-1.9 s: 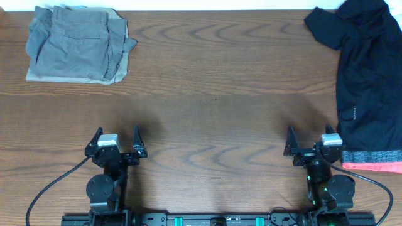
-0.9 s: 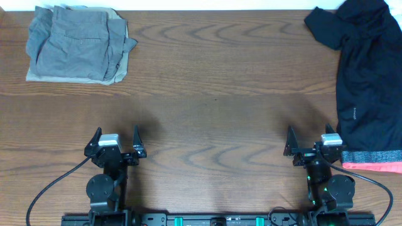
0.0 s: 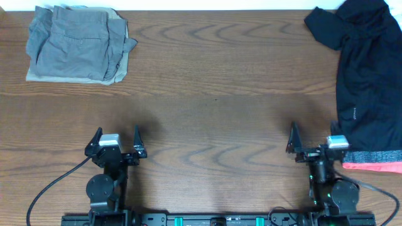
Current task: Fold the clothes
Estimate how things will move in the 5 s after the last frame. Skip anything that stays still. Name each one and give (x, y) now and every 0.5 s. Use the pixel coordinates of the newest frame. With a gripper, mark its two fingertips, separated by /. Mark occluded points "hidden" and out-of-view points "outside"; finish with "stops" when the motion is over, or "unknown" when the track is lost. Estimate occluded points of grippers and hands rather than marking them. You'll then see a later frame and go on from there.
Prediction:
robot's left gripper: (103, 129)/(136, 126) (109, 118)/(143, 120) (115, 95)/(147, 97) (140, 111)/(165, 110) (135, 100)/(162, 98) (137, 85)/(166, 86) (154, 89)/(182, 93) (160, 88)/(187, 93) stops
robot's right gripper: (294, 121)/(331, 119) (296, 107)/(337, 100) (279, 58)/(314, 43) (253, 73)/(276, 63) (289, 66)/(321, 67) (334, 70)/(359, 74) (337, 83)/(359, 88) (341, 92)/(357, 98) (343, 91)/(343, 91) (336, 90)/(352, 94) (343, 92)/(343, 92)

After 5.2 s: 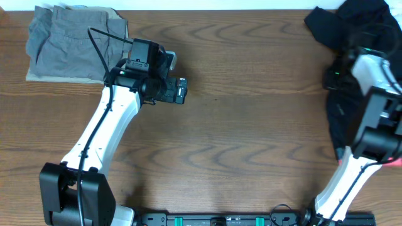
black leggings with red waistband: (362, 85) (328, 80) (294, 76) (267, 72) (268, 70) (268, 70) (268, 70) (267, 69) (261, 64) (247, 61) (229, 62)
robot's left gripper: (157, 87)/(185, 91) (131, 94)/(160, 93) (106, 97)/(134, 90) (147, 95)/(174, 95) (202, 104)/(227, 118) (223, 118)/(243, 136) (227, 120)/(247, 137) (232, 128)/(242, 136) (201, 107)/(202, 107) (157, 40)/(158, 40) (173, 55)/(174, 55)
robot's right gripper: (327, 87)/(327, 87) (247, 76)/(247, 76) (199, 65)/(210, 60) (241, 14)/(270, 9) (300, 16)/(329, 19) (297, 24)/(326, 27) (293, 34)/(321, 37) (293, 33)/(321, 35) (293, 33)/(321, 35) (292, 34)/(320, 36) (280, 22)/(305, 21)

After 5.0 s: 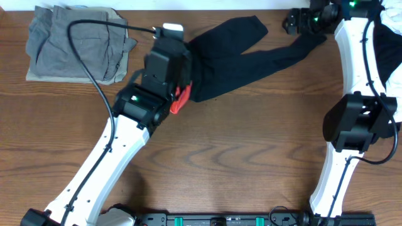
black leggings with red waistband: (229, 62) (229, 62) (229, 62) (229, 62) (229, 55) (229, 45) (235, 78) (232, 64) (228, 67) (226, 69) (225, 70)
robot's left gripper: (173, 55)/(174, 55) (169, 75)/(170, 75) (169, 78)/(169, 78) (168, 78)/(169, 78) (158, 64)/(159, 64) (119, 53)/(120, 53) (130, 62)/(131, 62) (168, 38)/(169, 38) (173, 36)/(174, 36) (168, 29)/(169, 29) (130, 22)/(158, 17)
robot's right gripper: (280, 22)/(305, 21) (241, 30)/(261, 23) (247, 32)/(264, 28) (257, 29)/(257, 29) (293, 8)/(293, 8) outside outside (353, 3)/(353, 3) (336, 22)/(336, 22) (330, 39)/(330, 39) (332, 40)/(349, 46)

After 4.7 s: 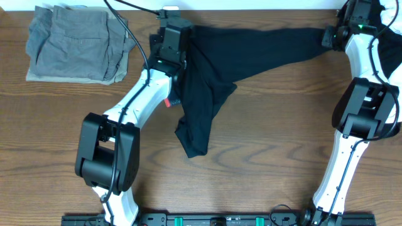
robot's left gripper: (161, 29)/(162, 29) (121, 25)/(151, 20) (135, 71)/(165, 77) (145, 93)/(172, 96) (154, 100)/(179, 103) (166, 101)/(172, 102) (168, 101)/(170, 101) (168, 101)/(169, 101) (156, 100)/(157, 100) (140, 101)/(141, 100) (139, 115)/(140, 115)
robot's right gripper: (332, 40)/(333, 41) (326, 41)/(346, 47) (316, 37)/(335, 43) (269, 52)/(286, 54) (256, 66)/(271, 67) (236, 86)/(249, 85) (221, 91)/(234, 89) (239, 91)/(239, 91) (305, 75)/(305, 75) (350, 79)/(352, 80) (348, 78)/(356, 82)

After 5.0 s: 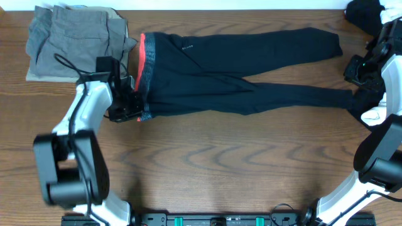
black leggings with red waistband: (223, 73) (218, 81) (217, 83) (217, 83) (217, 83) (217, 83) (217, 83) (219, 82) stops
robot's left gripper: (139, 115)/(140, 115) (126, 118)/(139, 115) (113, 117)/(136, 113) (112, 111)/(134, 106) (112, 111)/(134, 106) (112, 111)/(134, 106) (112, 111)/(134, 106) (112, 111)/(134, 106) (112, 111)/(134, 106) (110, 109)/(136, 103) (118, 113)/(145, 102)
robot's right gripper: (348, 78)/(356, 82) (343, 76)/(359, 84) (341, 90)/(353, 97) (338, 102)/(346, 108) (342, 103)/(350, 108) (341, 104)/(349, 109) (346, 102)/(346, 102) (349, 86)/(349, 86) (361, 66)/(361, 66) (352, 67)/(367, 79) (341, 85)/(356, 97)

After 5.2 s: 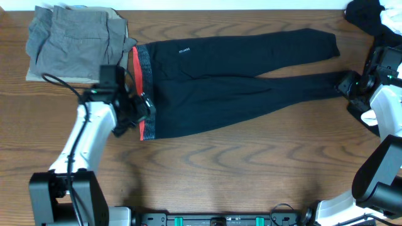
black leggings with red waistband: (222, 82) (222, 82) (222, 81) (222, 81) (222, 80) (220, 85) (219, 87) (217, 89) (217, 90) (220, 93) (222, 97)
robot's left gripper: (129, 126)/(154, 111) (141, 141)/(160, 119) (145, 139)/(158, 117) (143, 150)/(150, 129) (145, 128)/(145, 127) (143, 137)/(143, 136) (142, 140)/(142, 139) (141, 142)/(141, 142) (141, 143)/(141, 142) (131, 133)/(131, 132) (116, 133)/(116, 132)
robot's right gripper: (341, 86)/(355, 97) (338, 84)/(352, 96) (341, 78)/(357, 92) (334, 90)/(347, 102) (333, 89)/(347, 101) (336, 83)/(348, 95) (334, 92)/(344, 102) (337, 85)/(347, 96) (345, 89)/(345, 89) (360, 92)/(360, 92) (381, 106)/(381, 106)

